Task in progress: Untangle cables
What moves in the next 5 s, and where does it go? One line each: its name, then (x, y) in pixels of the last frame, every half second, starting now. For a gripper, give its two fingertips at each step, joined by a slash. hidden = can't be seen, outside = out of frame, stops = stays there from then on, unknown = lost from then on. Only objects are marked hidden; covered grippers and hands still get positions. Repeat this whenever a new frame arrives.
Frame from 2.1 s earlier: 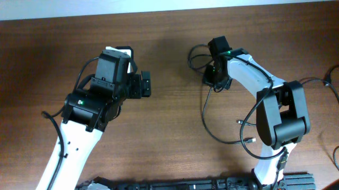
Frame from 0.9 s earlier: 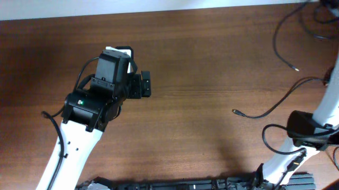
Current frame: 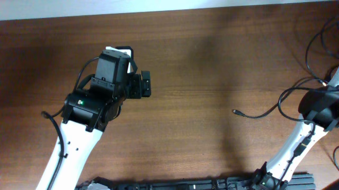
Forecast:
black USB cable: (324, 49) (319, 62) (317, 68) stops
robot's left gripper: (117, 77)/(148, 77) (117, 78)/(148, 77) (117, 78)/(148, 77) (117, 78)/(148, 77) (117, 78)/(148, 77) (117, 78)/(148, 77) (117, 78)/(148, 78) (97, 90)/(128, 88) (82, 108)/(112, 104) (81, 103)/(110, 99) (81, 106)/(109, 103)
robot's right gripper: outside outside (319, 10)/outside (249, 15)/(279, 24) (196, 37)/(226, 36) (193, 38)/(223, 37) stops

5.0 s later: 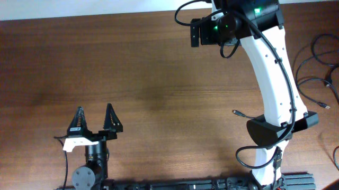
robot's left gripper: (81, 106)/(109, 103) (88, 114)/(114, 109) stops
robot's right gripper: (193, 38)/(223, 37) (193, 38)/(223, 37) (193, 38)/(223, 37) (198, 38)/(228, 36) (212, 41)/(244, 33) (250, 22)/(290, 23) (239, 58)/(271, 61) (240, 79)/(268, 81) (242, 94)/(269, 96) (245, 101)/(273, 103) (238, 104)/(266, 101)

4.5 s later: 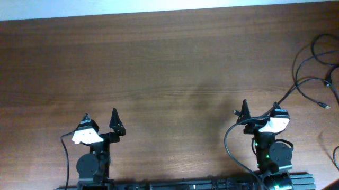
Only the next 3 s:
robot's right gripper: (245, 101)/(273, 103) (238, 104)/(266, 101) stops

